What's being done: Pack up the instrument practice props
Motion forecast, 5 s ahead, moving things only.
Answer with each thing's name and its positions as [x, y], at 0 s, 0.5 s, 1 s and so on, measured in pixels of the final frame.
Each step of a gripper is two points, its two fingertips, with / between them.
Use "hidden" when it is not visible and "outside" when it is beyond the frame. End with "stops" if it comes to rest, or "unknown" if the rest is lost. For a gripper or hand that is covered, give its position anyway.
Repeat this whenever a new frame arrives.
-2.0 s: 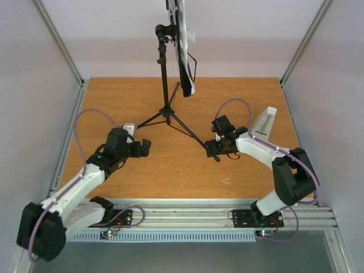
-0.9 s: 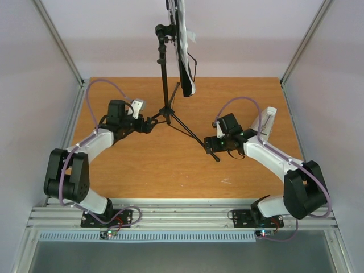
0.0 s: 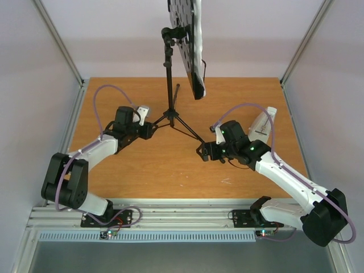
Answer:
black tripod music stand: [180, 69] [190, 65] [193, 66] stops
white sheet music: [197, 40] [217, 42] [223, 45] stops
robot's left gripper: [150, 124]/[157, 127] [155, 132]/[163, 134] [151, 141]/[163, 145] [149, 141]/[162, 146] stops
robot's right gripper: [197, 155]/[212, 145] [185, 155]/[199, 149] [178, 144]/[193, 143] [173, 132]/[185, 133] [174, 128]/[182, 128] [175, 130]/[180, 129] [175, 131]/[181, 128] [176, 132]/[181, 127] [179, 133]/[182, 126] [177, 148]/[185, 131] [183, 151]/[200, 145]

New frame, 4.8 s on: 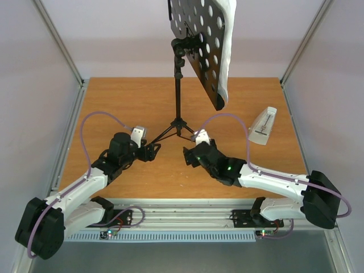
white sheet music: [225, 46] [225, 46] [225, 46] [225, 46] [225, 46] [225, 46] [232, 45] [236, 44] stops
robot's right gripper: [184, 151]/[201, 139] [181, 141]/[196, 141] [174, 131]/[186, 133] [174, 129]/[182, 130] [174, 128]/[180, 129] [175, 128]/[180, 129] [178, 131]/[183, 130] [179, 133]/[184, 129] [181, 134]/[183, 129] [181, 134]/[181, 128] [179, 145]/[185, 126]

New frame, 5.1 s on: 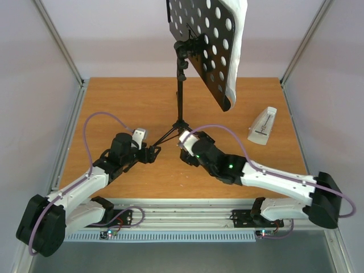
black tripod music stand: [197, 65] [197, 65] [197, 65] [197, 65] [197, 65] [194, 66] [182, 75] [169, 86] stops
white sheet music: [235, 44] [235, 44] [235, 44] [235, 44] [235, 44] [229, 45] [206, 48] [179, 50] stops
robot's left gripper: [147, 144]/[160, 148] [147, 142]/[160, 147] [147, 141]/[160, 147] [150, 152]/[161, 154] [150, 163]/[162, 160] [147, 158]/[159, 154] [142, 149]/[154, 144] [137, 143]/[148, 138] [121, 138]/[136, 134] [149, 107]/[165, 114] [159, 93]/[170, 98]
robot's right gripper: [184, 150]/[193, 132] [193, 136]/[205, 125] [185, 122]/[196, 112] [205, 136]/[219, 129] [202, 151]/[217, 144] [201, 151]/[215, 143] [193, 163]/[205, 152] [177, 184]/[187, 170] [173, 177]/[184, 160] [198, 153]/[215, 140] [209, 153]/[227, 143]

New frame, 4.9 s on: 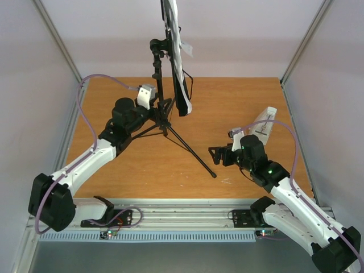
black tripod music stand: [169, 86] [170, 87] [175, 84] [175, 80] [173, 79] [173, 82] [169, 83] [163, 82] [159, 81] stops
white sheet music: [179, 50] [180, 50] [185, 49] [178, 46] [174, 47] [176, 50] [172, 51] [163, 50] [158, 49] stops
robot's left gripper: [159, 94]/[170, 99] [164, 90]/[167, 92] [176, 92]/[179, 95] [183, 92]/[184, 95] [181, 92]/[182, 96] [176, 93]/[180, 104] [163, 98]/[173, 111] [142, 101]/[158, 109] [125, 115]/[141, 119] [95, 108]/[108, 117] [117, 101]/[122, 110]
robot's right gripper: [209, 153]/[227, 142] [210, 155]/[227, 145] [210, 157]/[227, 147] [205, 171]/[220, 161] [192, 183]/[205, 171] [181, 188]/[194, 174] [173, 187]/[186, 173] [165, 184]/[179, 169] [188, 162]/[205, 147] [195, 130]/[210, 111] [174, 108]/[183, 87]

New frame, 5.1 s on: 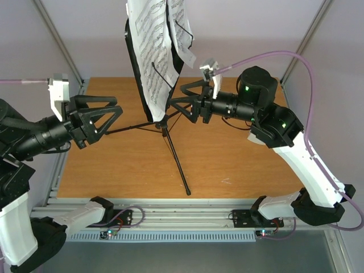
robot's left gripper: [118, 99]/[123, 108] [126, 90]/[130, 97] [131, 90]/[135, 96] [135, 92]/[137, 99] [145, 91]/[150, 99] [131, 96]/[139, 116] [115, 122]/[133, 134] [129, 142]/[147, 149] [133, 143]/[150, 149] [134, 145]/[150, 151] [135, 146]/[151, 152]
robot's right gripper: [171, 106]/[180, 87] [164, 97]/[170, 85] [163, 94]/[167, 85] [161, 93]/[165, 85] [161, 93]/[165, 85] [164, 99]/[172, 84] [186, 131]/[198, 112] [163, 127]/[171, 112] [153, 110]/[158, 97] [154, 104]/[156, 100] [160, 99]/[163, 95]

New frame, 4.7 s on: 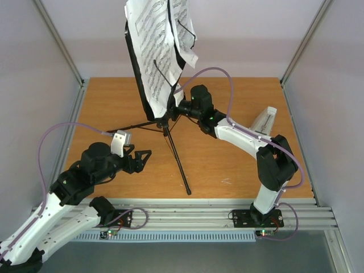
black tripod music stand: [160, 80] [166, 72] [171, 65] [172, 66] [174, 70] stops
white sheet music: [159, 48] [164, 43] [168, 37] [170, 39] [173, 41] [177, 42] stops
robot's left gripper: [135, 146]/[151, 152] [135, 146]/[151, 152] [133, 146]/[150, 152] [133, 146]/[150, 152] [130, 142]/[147, 149] [122, 138]/[139, 144] [132, 116]/[145, 125] [148, 104]/[155, 115] [152, 90]/[161, 98] [153, 86]/[163, 95] [164, 89]/[176, 100]
robot's right gripper: [156, 103]/[158, 99] [167, 93]/[170, 90] [173, 89]/[177, 87] [173, 89]/[178, 88] [172, 102]/[183, 98] [169, 113]/[188, 101] [198, 123]/[218, 110] [195, 107]/[210, 90] [180, 91]/[191, 76] [174, 81]/[183, 70] [175, 79]/[180, 73]

